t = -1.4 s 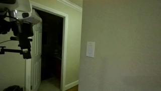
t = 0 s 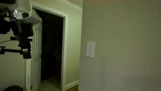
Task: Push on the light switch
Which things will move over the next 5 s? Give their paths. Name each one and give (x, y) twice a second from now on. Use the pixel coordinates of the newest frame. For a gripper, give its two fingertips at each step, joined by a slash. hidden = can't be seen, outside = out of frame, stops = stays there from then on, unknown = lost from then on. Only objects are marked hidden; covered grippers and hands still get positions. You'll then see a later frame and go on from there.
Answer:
black robot gripper: (29, 59)/(25, 58) (40, 63)/(36, 61) (52, 66)/(47, 64) (60, 68)/(54, 66) (62, 68)/(56, 66) (70, 67)/(63, 65) (78, 65)/(70, 63) (85, 63)/(76, 61) (86, 58)/(80, 57) (87, 53)/(84, 53) (88, 53)/(86, 53)

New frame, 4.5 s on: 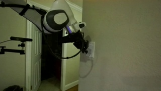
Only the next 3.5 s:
black robot gripper: (87, 53)/(84, 53) (88, 53)/(85, 53) (89, 53)/(87, 53) (89, 53)/(88, 53) (89, 54)/(88, 53) (87, 56)/(86, 56) (81, 63)/(80, 62) (74, 70)/(69, 68)

